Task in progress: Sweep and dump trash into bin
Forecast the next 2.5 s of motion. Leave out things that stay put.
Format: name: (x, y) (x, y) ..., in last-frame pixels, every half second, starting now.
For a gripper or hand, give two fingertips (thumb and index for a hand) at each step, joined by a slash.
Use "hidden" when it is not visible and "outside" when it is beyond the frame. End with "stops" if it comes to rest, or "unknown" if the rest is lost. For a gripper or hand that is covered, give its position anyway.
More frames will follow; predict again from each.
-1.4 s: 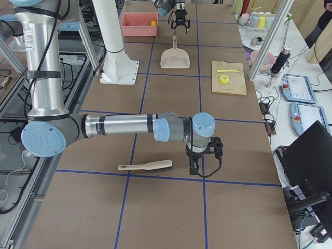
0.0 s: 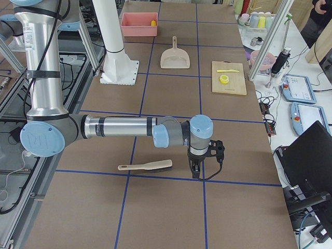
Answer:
human hand: (322, 5)/(322, 12) (300, 12)/(298, 14) (292, 15)/(289, 15) (292, 16)/(288, 16) (292, 15)/(289, 15) (292, 14)/(289, 13)
robot's left gripper: outside/(188, 2) outside/(189, 0) outside/(187, 0) outside/(182, 0) outside/(178, 0) outside

